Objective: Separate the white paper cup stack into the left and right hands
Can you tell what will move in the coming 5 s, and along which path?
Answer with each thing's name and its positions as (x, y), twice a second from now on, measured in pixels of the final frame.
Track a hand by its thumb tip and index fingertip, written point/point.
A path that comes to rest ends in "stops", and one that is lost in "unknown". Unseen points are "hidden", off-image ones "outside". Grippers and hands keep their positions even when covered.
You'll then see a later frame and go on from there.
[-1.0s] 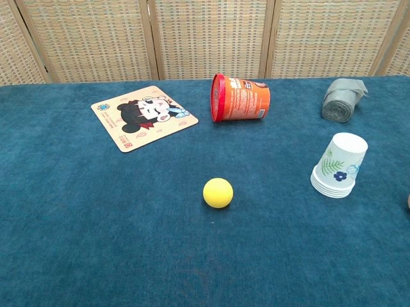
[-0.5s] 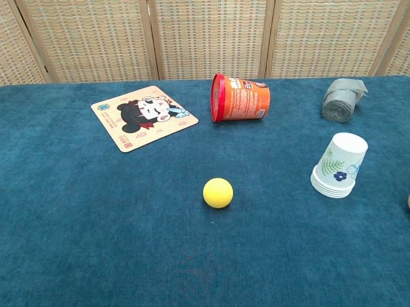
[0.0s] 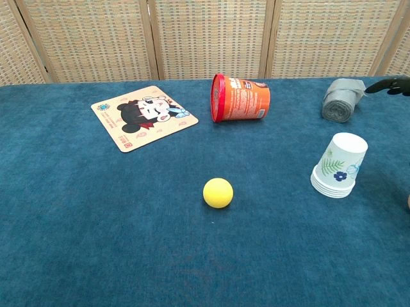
white floral paper cup stack: (339, 166) (339, 166) (340, 166) (321, 136) (253, 93) (202, 69) (189, 72) (192, 67) (196, 63) (201, 63) (203, 63)
single white floral paper cup: (337, 171) (337, 171) (338, 171) (318, 141) (248, 98) (196, 72) (183, 75) (186, 69) (190, 65) (194, 66) (197, 65)
left robot hand: outside outside outside outside outside (78, 88)/(90, 0) (126, 77)/(136, 27) (147, 67)/(153, 35) (158, 61)/(167, 43) (164, 60)/(172, 46) (168, 57)/(175, 45)
right robot hand: (409, 161)/(365, 91) (369, 172)/(335, 121) (346, 171)/(331, 142) (326, 138)/(317, 109) (259, 82)/(266, 65) (209, 51)/(218, 52) (197, 53)/(206, 58) (200, 47)/(209, 52) (204, 43)/(214, 48) (209, 43)/(218, 48) (212, 42)/(221, 48)

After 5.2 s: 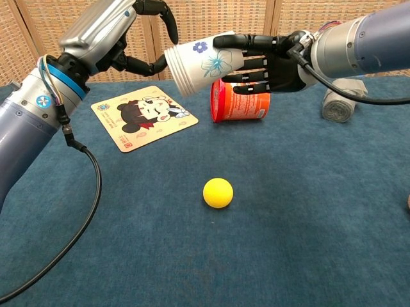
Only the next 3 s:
white floral paper cup stack: (204, 62) (206, 61) (214, 56) (253, 46) (298, 75) (337, 112) (373, 139)
single white floral paper cup: (197, 65) (199, 63) (200, 60) (168, 55) (112, 81) (68, 125) (35, 170)
left robot hand: (168, 56)/(176, 44) (170, 53)/(176, 44) (170, 49)/(171, 42) (139, 42)/(137, 37) (89, 64)/(89, 59) (61, 90)/(72, 73) (49, 106)/(80, 69)
right robot hand: (213, 42)/(222, 48) (215, 41)/(224, 46) (223, 35)/(232, 42) (262, 27)/(271, 32) (304, 61)/(312, 51) (339, 100)/(334, 66) (372, 127)/(346, 67)

